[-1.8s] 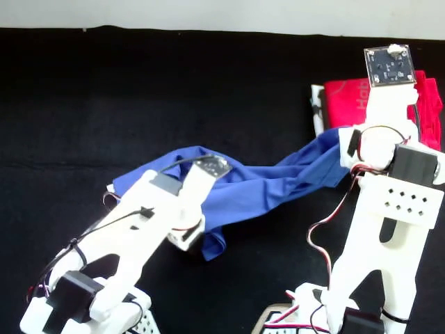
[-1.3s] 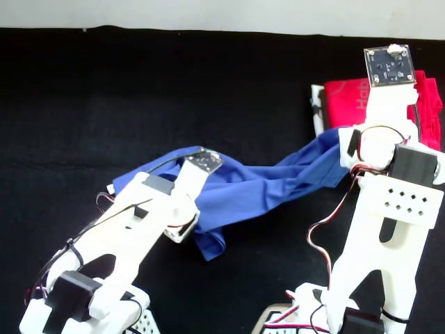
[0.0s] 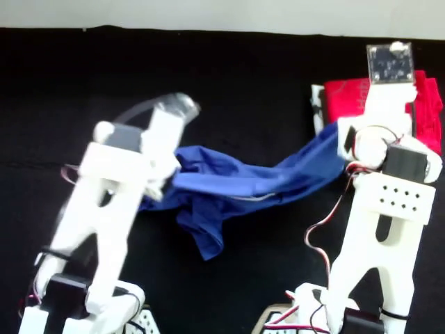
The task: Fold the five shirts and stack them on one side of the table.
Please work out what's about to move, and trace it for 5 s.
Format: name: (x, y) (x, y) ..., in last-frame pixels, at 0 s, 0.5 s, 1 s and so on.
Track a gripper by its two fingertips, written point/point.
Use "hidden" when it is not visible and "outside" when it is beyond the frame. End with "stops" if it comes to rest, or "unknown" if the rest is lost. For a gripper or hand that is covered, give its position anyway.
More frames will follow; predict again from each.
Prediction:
blue T-shirt: (233, 183) (229, 132) (226, 118) (240, 157) (254, 195) (209, 164) (202, 136) (204, 153) (209, 176) (209, 181) (209, 185)
left gripper: (162, 180)/(167, 182) (81, 103)/(87, 104) (7, 68)/(15, 70) (3, 120)/(10, 122) (0, 173)/(6, 175) (10, 108)/(18, 108) (56, 61)/(62, 60) (77, 85)/(82, 85) (97, 140)/(102, 141) (97, 184)/(102, 185) (99, 210)/(104, 212)
right gripper: (354, 127)/(360, 128) (391, 33)/(399, 33) (437, 6)/(444, 3) outside outside (407, 3)/(416, 2) (330, 11)/(337, 10) (317, 48)/(323, 47) (307, 105)/(313, 105) (306, 149)/(312, 149) (303, 191)/(309, 191)

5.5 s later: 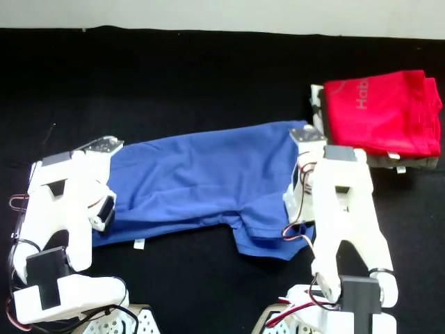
blue T-shirt: (209, 185) (208, 185) (208, 186) (208, 186) (207, 184) (195, 164) (195, 164) (195, 164) (193, 164) stops
left gripper: (103, 223)/(108, 225) (93, 206)/(102, 207) (83, 188)/(96, 190) (74, 171)/(90, 173) (100, 160)/(105, 161) (88, 136)/(92, 136) (65, 131)/(78, 129) (104, 191)/(116, 193) (99, 190)/(105, 191) stops
right gripper: (297, 220)/(302, 219) (293, 209)/(303, 206) (289, 198)/(303, 193) (285, 186)/(303, 180) (263, 178)/(268, 176) (253, 151)/(259, 149) (243, 152)/(257, 146) (248, 180)/(262, 173) (224, 222)/(240, 212) (229, 220)/(241, 211) (235, 204)/(245, 197)

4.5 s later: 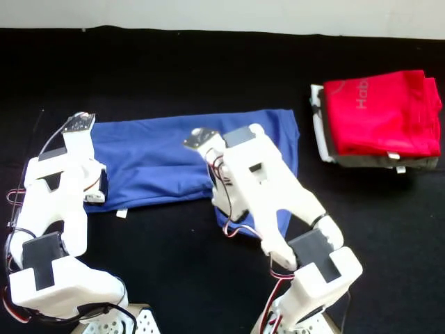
blue T-shirt: (193, 164) (191, 163) (190, 161) (188, 159) (184, 153) stops
right gripper: (229, 220)/(241, 211) (235, 204)/(245, 197) (241, 188)/(248, 183) (248, 172)/(252, 168) (249, 139)/(254, 136) (252, 123)/(260, 120) (225, 129)/(237, 123) (202, 136)/(215, 129) (219, 139)/(231, 134) (223, 146)/(234, 141) (213, 149)/(224, 144)

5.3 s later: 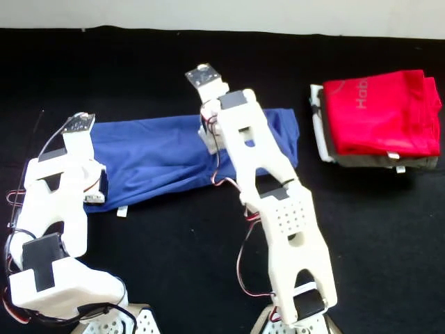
blue T-shirt: (184, 154) (184, 154) (183, 154) (183, 154) (114, 163) (104, 163) (133, 154) (150, 151) stops
left gripper: (99, 191)/(105, 191) (80, 179)/(95, 180) (71, 171)/(88, 171) (80, 166)/(87, 167) outside (22, 152)/(27, 151) (119, 131)/(124, 133) (178, 128)/(183, 131) (159, 135)/(167, 138) (151, 144)/(161, 148) (180, 138)/(193, 143)
right gripper: (213, 153)/(222, 149) (235, 133)/(245, 129) (257, 141)/(267, 137) (282, 192)/(291, 188) (298, 206)/(306, 203) (290, 231)/(297, 229) (287, 246)/(294, 244) stops

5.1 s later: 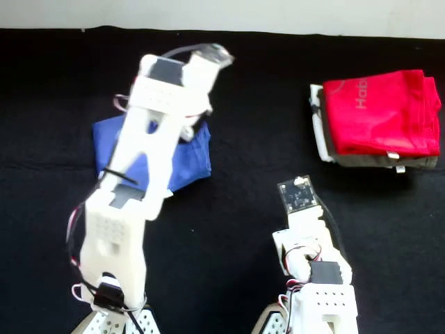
left gripper: (185, 135)/(199, 141) (162, 127)/(175, 131) (191, 112)/(200, 117) (177, 116)/(186, 120) (191, 112)/(200, 116) (172, 107)/(182, 112) (136, 156)/(148, 161) (124, 190)/(135, 193) (127, 188)/(134, 191) (120, 191)/(128, 193) (83, 195)/(91, 194)
right gripper: (288, 245)/(295, 243) (288, 245)/(295, 243) (288, 245)/(295, 243) (288, 245)/(295, 243) (288, 245)/(295, 243) (288, 245)/(295, 243) (288, 245)/(295, 243) (288, 245)/(295, 243) (288, 245)/(295, 243) (287, 242)/(294, 240) (275, 201)/(284, 198)

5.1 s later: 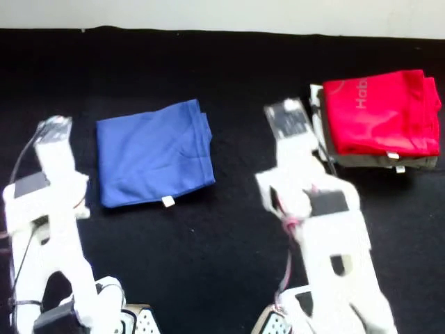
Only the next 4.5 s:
blue T-shirt: (154, 156) (154, 156) (155, 156) (155, 155) (177, 151) (204, 147) (204, 147) (205, 146) (264, 133) (323, 121)
left gripper: (76, 196)/(83, 195) (76, 208)/(83, 206) (76, 218)/(83, 216) stops
right gripper: (273, 193)/(282, 190) (219, 170)/(238, 165) (181, 151)/(208, 145) (189, 153)/(203, 150) (209, 148)/(221, 146) (233, 141)/(246, 139) (227, 140)/(248, 138) (229, 150)/(236, 149) (286, 133)/(292, 133) (343, 117)/(349, 118)

